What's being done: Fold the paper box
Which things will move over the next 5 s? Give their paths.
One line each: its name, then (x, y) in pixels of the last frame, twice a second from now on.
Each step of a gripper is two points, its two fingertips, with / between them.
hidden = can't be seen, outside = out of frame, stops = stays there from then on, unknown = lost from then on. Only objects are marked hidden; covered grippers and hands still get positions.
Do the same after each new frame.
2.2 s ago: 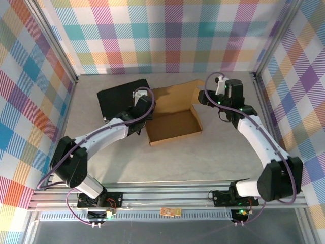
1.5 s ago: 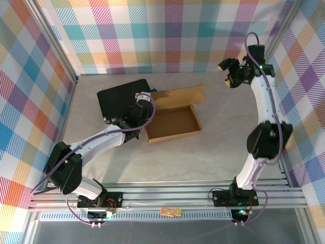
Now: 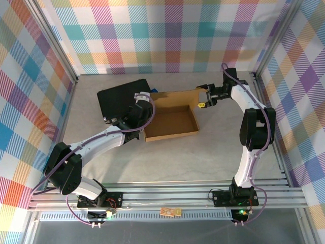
brown cardboard box: (171, 114) (173, 116) (174, 117) (173, 120) (172, 123) (170, 125) (168, 126) (168, 128) (170, 128) (170, 127) (173, 125)
robot's left gripper: (144, 106)/(144, 106) (144, 110)/(144, 110) (144, 112)/(144, 112) (144, 112)/(144, 112) (144, 112)/(144, 112) (144, 111)/(144, 111) (142, 109)/(142, 109) (144, 110)/(144, 110) (145, 110)/(145, 110) (146, 111)/(146, 111) (142, 108)/(153, 107)
robot's right gripper: (194, 93)/(196, 104) (203, 89)/(205, 102) (211, 84)/(211, 94) (199, 94)/(201, 105) (197, 100)/(199, 111) (197, 104)/(198, 116) (193, 105)/(194, 118) (195, 111)/(197, 125) (198, 116)/(200, 130) (193, 116)/(194, 125) (194, 114)/(194, 115)

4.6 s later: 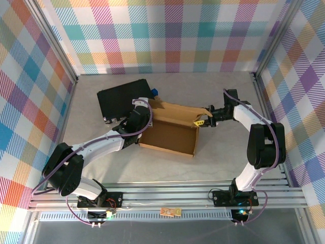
brown cardboard box: (171, 127) (173, 125) (174, 123) (174, 123) (176, 123) (178, 123) (179, 125) stops
robot's left gripper: (146, 111)/(146, 111) (138, 104)/(149, 99) (131, 109)/(135, 98) (144, 115)/(147, 107) (145, 124)/(148, 118) (148, 124)/(150, 120) (147, 132)/(150, 128) (141, 126)/(147, 119) (148, 133)/(154, 128) (148, 134)/(154, 130) (145, 131)/(154, 126)
robot's right gripper: (193, 116)/(194, 123) (194, 111)/(194, 112) (193, 108)/(194, 109) (193, 109)/(194, 111) (195, 112)/(197, 115) (196, 111)/(198, 114) (198, 112)/(205, 118) (200, 116)/(206, 120) (200, 119)/(206, 121) (202, 115)/(210, 118) (207, 127)/(215, 131)

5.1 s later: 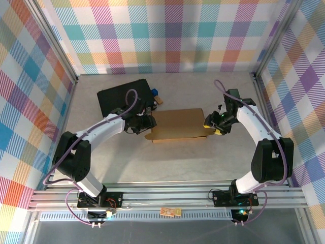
brown cardboard box: (179, 126) (179, 127) (178, 127) (177, 126) (175, 126) (173, 125) (172, 124) (171, 123) (169, 124) (166, 127) (166, 123)
robot's left gripper: (145, 129)/(153, 125) (148, 130)/(154, 127) (149, 128)/(152, 128) (149, 128)/(151, 128) (147, 126)/(148, 125) (146, 126)/(147, 125) (145, 126)/(146, 125) (142, 124)/(146, 122) (133, 130)/(142, 124) (134, 131)/(141, 127) (141, 126)/(141, 126)
robot's right gripper: (206, 127)/(214, 131) (207, 123)/(214, 128) (204, 116)/(211, 124) (198, 121)/(204, 131) (194, 123)/(200, 132) (198, 125)/(203, 135) (193, 122)/(196, 131) (193, 120)/(195, 124) (196, 122)/(197, 123) (197, 122)/(200, 127) (197, 120)/(203, 129)

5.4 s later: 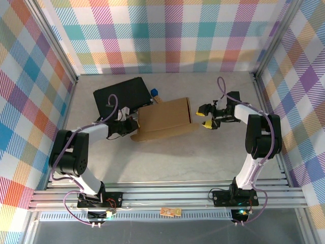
brown cardboard box: (165, 119) (165, 119) (166, 118) (170, 117) (171, 118) (173, 118) (174, 118) (174, 119) (175, 119) (171, 121) (161, 125)
robot's left gripper: (138, 127)/(138, 127) (138, 127)/(138, 127) (137, 127)/(139, 126) (125, 120)/(131, 109) (140, 126)/(141, 112) (149, 128)/(147, 115) (147, 126)/(144, 112) (149, 124)/(146, 110) (156, 123)/(155, 114) (148, 125)/(147, 116) (139, 135)/(138, 126)
robot's right gripper: (196, 114)/(202, 123) (186, 110)/(191, 120) (181, 113)/(184, 119) (189, 111)/(191, 120) (191, 112)/(192, 121) (192, 113)/(193, 121) (193, 113)/(194, 122) (194, 113)/(195, 122) (194, 113)/(195, 122) (200, 107)/(203, 119) (198, 107)/(204, 107)

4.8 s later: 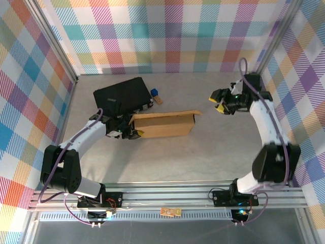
brown cardboard box: (164, 125) (158, 126) (157, 126) stops
robot's left gripper: (141, 133)/(140, 125) (135, 135)/(135, 126) stops
robot's right gripper: (209, 99)/(214, 107) (196, 112)/(203, 109) (189, 114)/(194, 109) (189, 112)/(192, 110) (188, 115)/(189, 114) (187, 115)/(187, 115) (185, 115)/(185, 115) (183, 116)/(188, 115) (183, 114)/(189, 113) (185, 112)/(187, 112) (186, 112)/(187, 111)

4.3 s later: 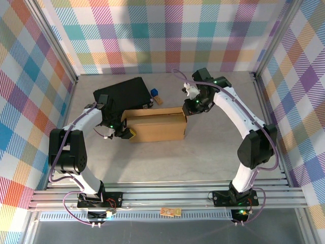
robot's left gripper: (134, 135)/(133, 127) (134, 135)/(133, 127) (134, 135)/(133, 127) (134, 135)/(133, 127) (134, 135)/(133, 127) (134, 135)/(133, 127) (132, 136)/(130, 125) (120, 136)/(122, 119) (106, 125)/(111, 118) (111, 123)/(121, 122) (112, 124)/(122, 126)

